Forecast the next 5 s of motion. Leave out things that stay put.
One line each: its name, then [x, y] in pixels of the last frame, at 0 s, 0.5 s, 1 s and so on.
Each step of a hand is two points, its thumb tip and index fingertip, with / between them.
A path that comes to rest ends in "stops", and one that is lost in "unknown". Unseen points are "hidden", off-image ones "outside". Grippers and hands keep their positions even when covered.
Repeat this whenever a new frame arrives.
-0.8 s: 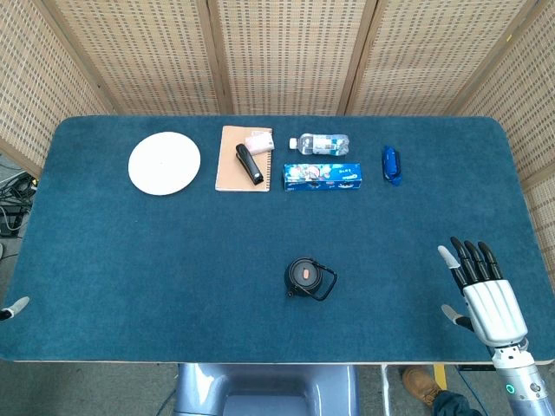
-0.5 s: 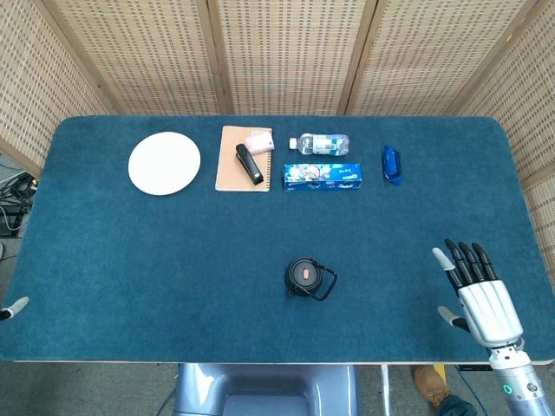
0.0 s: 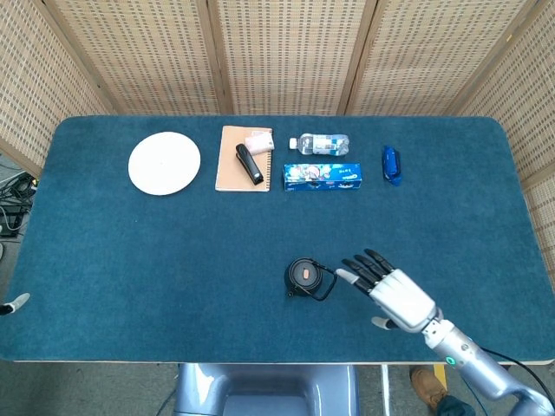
black teapot: [307, 278] [307, 278] [307, 278] [307, 279] [307, 279] [306, 279] [304, 283] [307, 292] [308, 288] [309, 278] [317, 271]
right robot hand: [374, 320]/[337, 271] [345, 318]/[311, 281] [345, 316]/[314, 285] [349, 319]/[317, 291] [349, 320]/[319, 297] [340, 315]/[317, 297] [329, 313]/[307, 292] [298, 312]/[301, 286] [284, 305]/[300, 277] [292, 291]/[303, 270] [299, 275]/[305, 267]

